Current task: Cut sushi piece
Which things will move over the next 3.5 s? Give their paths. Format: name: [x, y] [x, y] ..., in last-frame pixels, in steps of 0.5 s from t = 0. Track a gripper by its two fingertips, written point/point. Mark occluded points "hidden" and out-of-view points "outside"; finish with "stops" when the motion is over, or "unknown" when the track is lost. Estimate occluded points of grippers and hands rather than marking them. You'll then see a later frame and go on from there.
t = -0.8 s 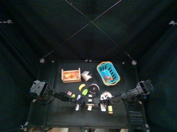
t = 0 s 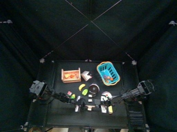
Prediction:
wooden toy knife: [91, 106] [91, 107] [90, 107] [90, 107] [90, 107] [90, 107] [89, 108] [89, 109]
robot's left gripper: [87, 105]/[87, 107] [87, 106]/[87, 108] [87, 106]/[87, 108] [87, 106]/[87, 108] [87, 106]/[86, 108] [87, 105]/[86, 108] [86, 106]/[86, 108] [85, 108]/[85, 111]
robot's right gripper: [97, 108]/[97, 106] [97, 110]/[97, 108] [97, 110]/[97, 108] [97, 110]/[97, 108] [97, 110]/[97, 108] [97, 110]/[97, 108] [96, 111]/[96, 109] [96, 113]/[96, 111]

